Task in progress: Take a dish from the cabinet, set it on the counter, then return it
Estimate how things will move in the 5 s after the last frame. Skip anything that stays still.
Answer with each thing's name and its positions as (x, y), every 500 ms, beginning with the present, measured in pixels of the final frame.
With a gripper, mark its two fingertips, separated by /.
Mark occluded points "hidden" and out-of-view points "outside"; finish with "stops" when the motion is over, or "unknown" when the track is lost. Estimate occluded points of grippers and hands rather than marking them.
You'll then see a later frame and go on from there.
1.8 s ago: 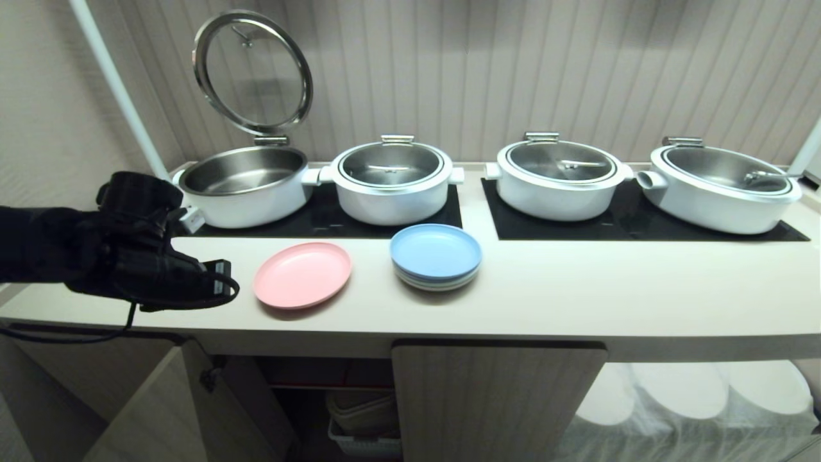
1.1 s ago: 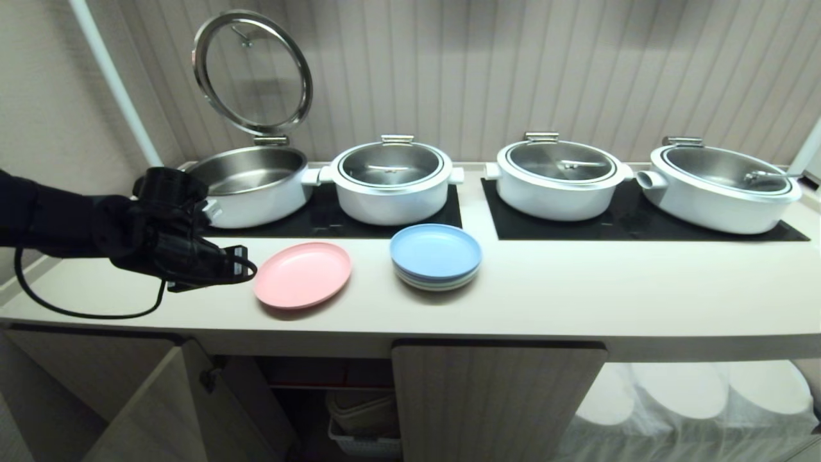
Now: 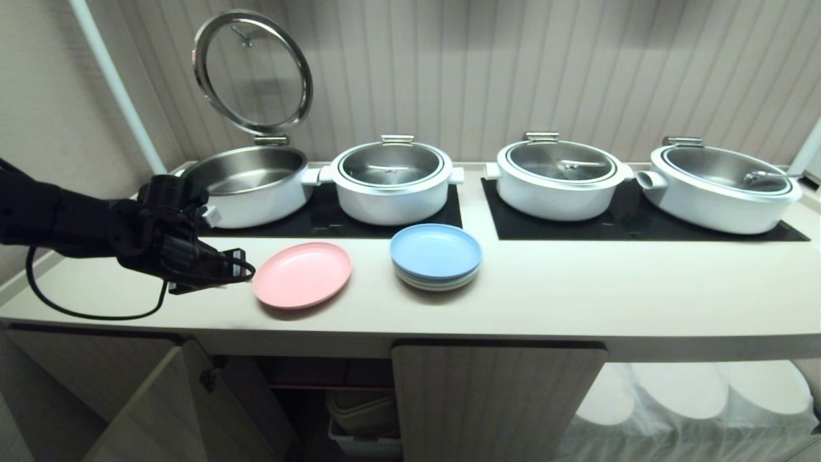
robot's left gripper: (218, 284)/(242, 279) (206, 286)/(250, 278) (214, 284)/(261, 276) (217, 293)/(266, 285) (218, 295)/(268, 286) (218, 295)/(268, 286) (220, 289)/(269, 280) (222, 287)/(271, 278) (223, 289)/(271, 279) (237, 289)/(261, 284) (247, 287)/(251, 286)

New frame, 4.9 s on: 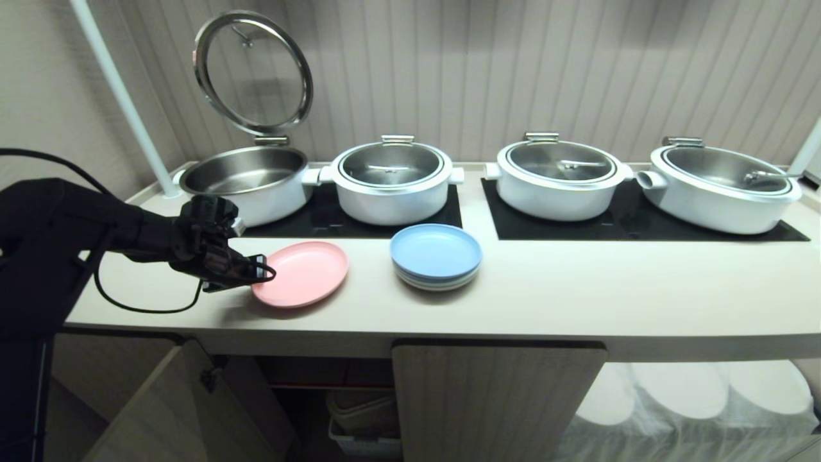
pink plate: (299, 275) (298, 278) (296, 289) (292, 302) (290, 303) (292, 293) (293, 292) (289, 317) (280, 350) (268, 386) (257, 423)
robot's left gripper: (247, 287)/(251, 286) (246, 288)/(251, 287) (240, 302)/(243, 301) (229, 319)/(232, 318) (227, 316)/(230, 315) (233, 308)/(235, 306) (236, 305)/(239, 303) (225, 330)/(228, 328) (208, 357)/(212, 355) (186, 396)/(190, 394) (165, 434)/(169, 433)

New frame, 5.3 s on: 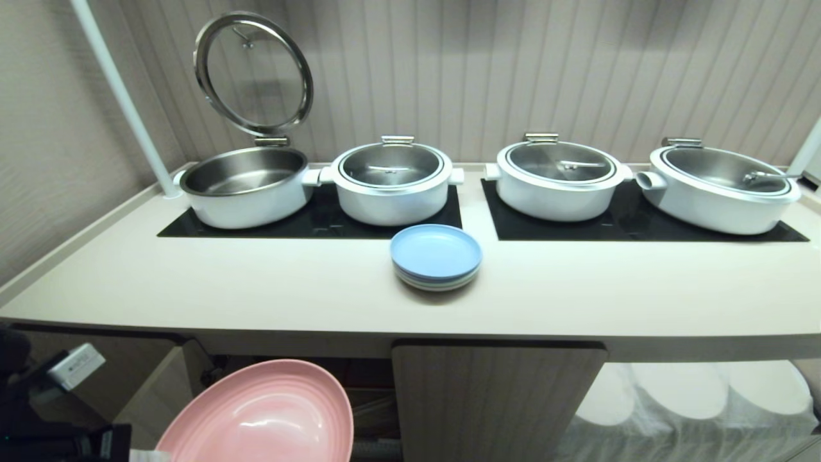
pink plate: (253, 444) (250, 461) stops
robot's left gripper: (155, 458)/(159, 456) outside outside outside outside outside outside stops

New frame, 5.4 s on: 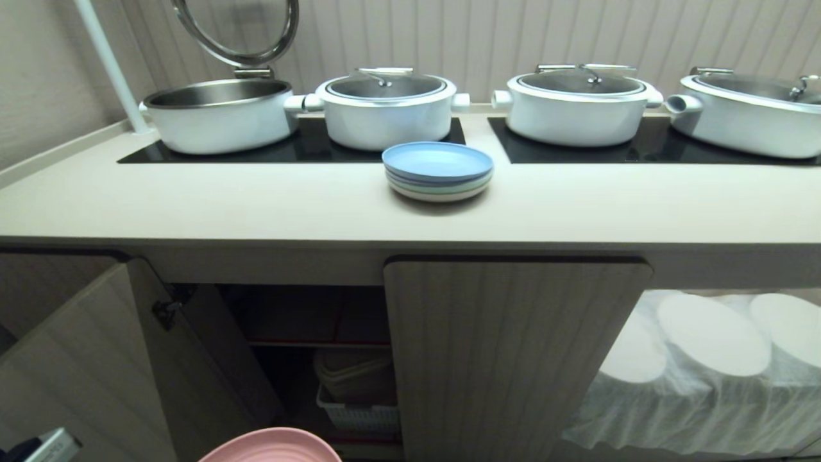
pink plate: (250, 461) (250, 461) (250, 461) (250, 461) (250, 461) (250, 461) (251, 461) (254, 452) (261, 416) (275, 372) (294, 334)
robot's left gripper: outside outside outside outside outside outside outside outside (166, 444)/(170, 442) (195, 392)/(198, 390) (222, 348)/(225, 345)

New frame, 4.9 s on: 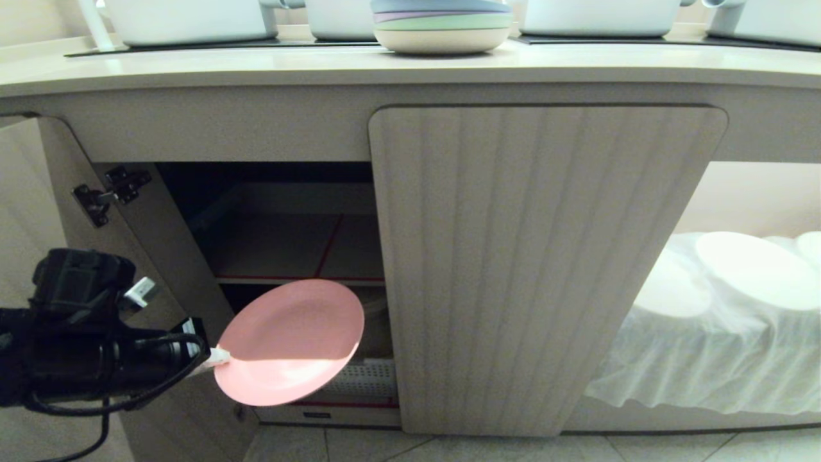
pink plate: (289, 343) (310, 311) (326, 287) (333, 277) (334, 277) (335, 274) (336, 265) (337, 256) (337, 251) stops
robot's left gripper: (216, 359)/(219, 357) (242, 321)/(244, 319) (271, 303)/(274, 301) (277, 297)/(280, 295) (280, 294)/(282, 292) (284, 293)/(286, 292) (287, 279)/(289, 277) (291, 275)/(292, 273) (293, 270)/(295, 268) (295, 262)/(296, 260) (294, 263)/(295, 262)

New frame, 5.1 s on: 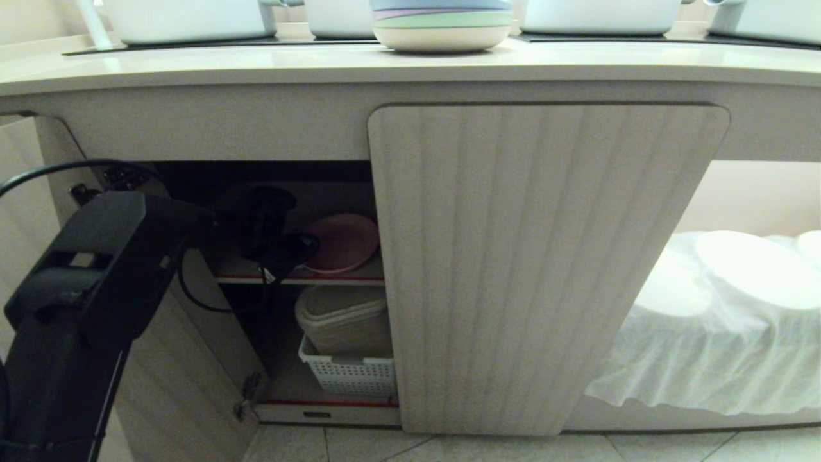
robot's left gripper: (293, 264)/(294, 262) (289, 264)/(291, 262) (290, 256)/(291, 254) (290, 256)/(292, 255) (291, 260)/(292, 259) (291, 258)/(293, 256) (291, 257)/(292, 255) (291, 257)/(292, 255) (286, 260)/(297, 250) (279, 265)/(304, 243) (275, 267)/(305, 239)

